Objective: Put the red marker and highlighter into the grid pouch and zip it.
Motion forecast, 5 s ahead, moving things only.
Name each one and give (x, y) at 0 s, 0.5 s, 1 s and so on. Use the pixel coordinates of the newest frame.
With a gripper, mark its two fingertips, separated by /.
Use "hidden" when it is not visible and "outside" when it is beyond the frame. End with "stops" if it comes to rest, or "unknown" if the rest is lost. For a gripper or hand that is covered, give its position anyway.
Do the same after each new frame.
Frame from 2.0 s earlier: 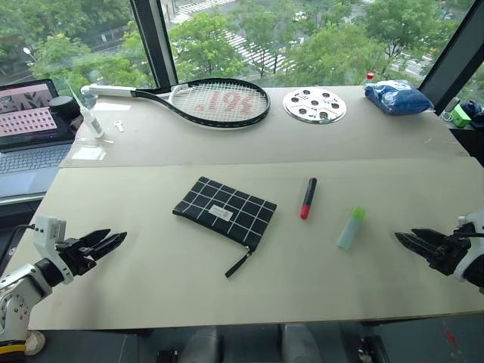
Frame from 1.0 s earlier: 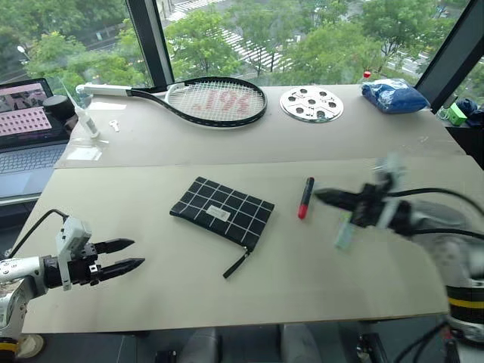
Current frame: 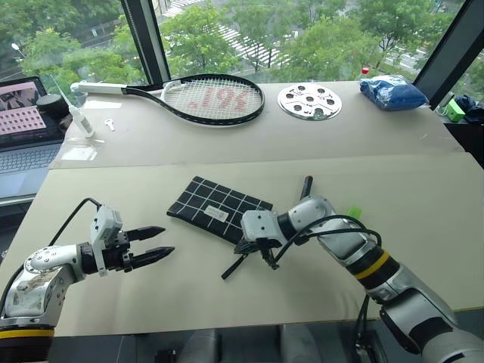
black grid pouch: (222, 213) (226, 203) (236, 192) (234, 190) (234, 190) (234, 190) (234, 190) (236, 188) (237, 185) (234, 185) (226, 175)
left gripper: (166, 228)/(175, 247) (165, 225)/(175, 243) (161, 215)/(172, 232) (159, 197)/(170, 216) (175, 197)/(183, 221) (195, 203)/(199, 231) (203, 203)/(208, 230) (209, 194)/(213, 217) (212, 197)/(213, 207) (213, 206)/(213, 208) (201, 189)/(202, 191)
right gripper: (234, 252)/(237, 248) (250, 232)/(252, 229) (273, 200)/(275, 196) (268, 187)/(267, 181) (265, 185)/(261, 173) (267, 197)/(265, 185) (268, 197)/(267, 188) (268, 197)/(268, 191) (268, 198)/(268, 192) (262, 194)/(261, 189) (286, 136)/(307, 123)

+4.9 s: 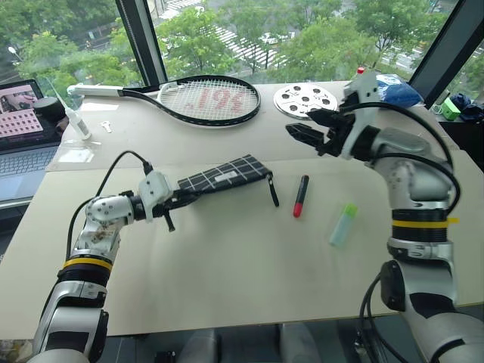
black grid pouch: (225, 176) (226, 170) (231, 171) (235, 172) (235, 173) (237, 176) (237, 173) (238, 169) stops
green highlighter: (345, 225) (345, 225) (345, 225) (345, 225) (345, 225) hidden hidden (345, 225) (346, 226) (351, 217) (360, 169)
left gripper: (201, 192)/(202, 194) (200, 175)/(201, 178) (205, 178)/(206, 181) (209, 180)/(211, 183) (211, 181)/(213, 184) (212, 181)/(214, 184) (211, 179)/(213, 182) (213, 175)/(214, 178) stops
right gripper: (285, 126)/(306, 113) (290, 173)/(311, 163) (270, 175)/(290, 166) (266, 175)/(279, 168) (260, 177)/(263, 174) (240, 187)/(242, 184) (285, 178)/(287, 176) (329, 197)/(332, 194) (342, 219)/(359, 216) (333, 218)/(352, 216) (352, 176)/(362, 173)

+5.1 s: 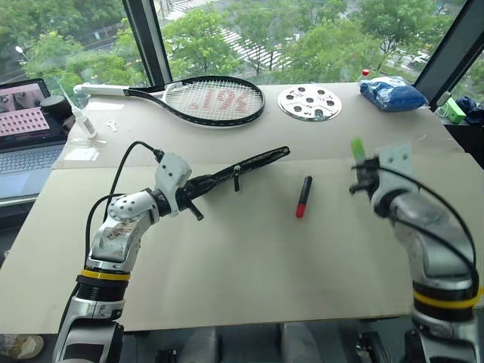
black grid pouch: (238, 169) (244, 175) (247, 177) (247, 178) (246, 181) (245, 182) (244, 178) stops
red and black marker: (303, 197) (303, 197) (303, 197) (303, 197) (303, 197) (303, 197) (303, 197) (303, 197) (303, 197) (306, 194) (337, 111)
green highlighter: (361, 160) (291, 160) (291, 170) (292, 169) (281, 172) hidden hidden hidden hidden hidden hidden
left gripper: (216, 178)/(217, 181) (220, 180)/(222, 183) (222, 184)/(223, 187) stops
right gripper: (355, 168)/(365, 165) (301, 166)/(299, 152) (299, 175)/(298, 161) (299, 174)/(297, 160) (271, 180)/(269, 168) (267, 184)/(271, 171) (311, 171)/(329, 154) (305, 185)/(325, 173) (290, 196)/(309, 190) (301, 197)/(309, 193) (336, 122)/(344, 114)

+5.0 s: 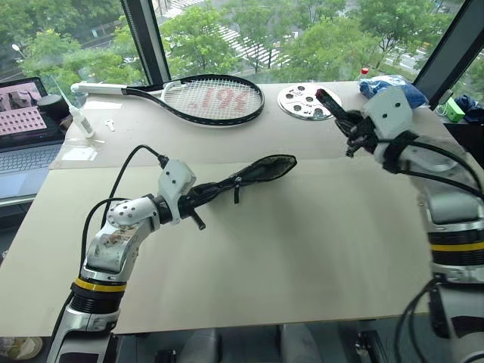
black grid pouch: (244, 178) (244, 177) (245, 178) (244, 181) (246, 178) (247, 178) (248, 179) (248, 180) (253, 181) (259, 184) (266, 188)
red and black marker: (337, 111) (298, 175) (282, 170) hidden (252, 178) hidden hidden hidden (256, 180) hidden hidden
left gripper: (220, 185)/(222, 188) (221, 185)/(222, 188) (223, 186)/(224, 189) (224, 185)/(226, 188) (224, 185)/(226, 188) (224, 186)/(226, 189) (225, 187)/(227, 190) (226, 188)/(228, 191) (229, 190)/(231, 193) (231, 193)/(233, 196) (238, 195)/(239, 198)
right gripper: (336, 122)/(344, 114) (301, 179)/(302, 169) (281, 173)/(281, 164) (250, 185)/(250, 176) (287, 168)/(292, 145) (289, 175)/(299, 155) (259, 188)/(267, 174) (237, 196)/(241, 191) (263, 192)/(265, 189) (316, 186)/(320, 181) (330, 197)/(344, 183)

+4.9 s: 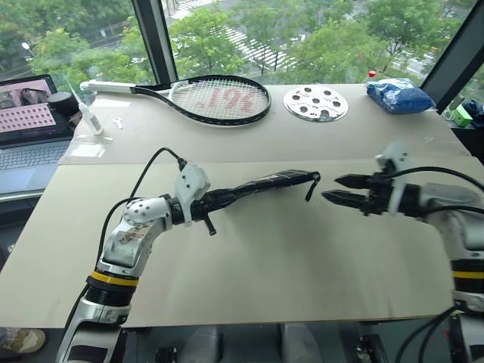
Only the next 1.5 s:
black grid pouch: (264, 185) (277, 197) (276, 203) (274, 205)
left gripper: (236, 192)/(237, 195) (246, 207)/(248, 211) (235, 200)/(244, 218) (203, 192)/(219, 213)
right gripper: (321, 194)/(334, 180) (366, 212)/(382, 196) (369, 213)/(385, 198) (363, 210)/(380, 197)

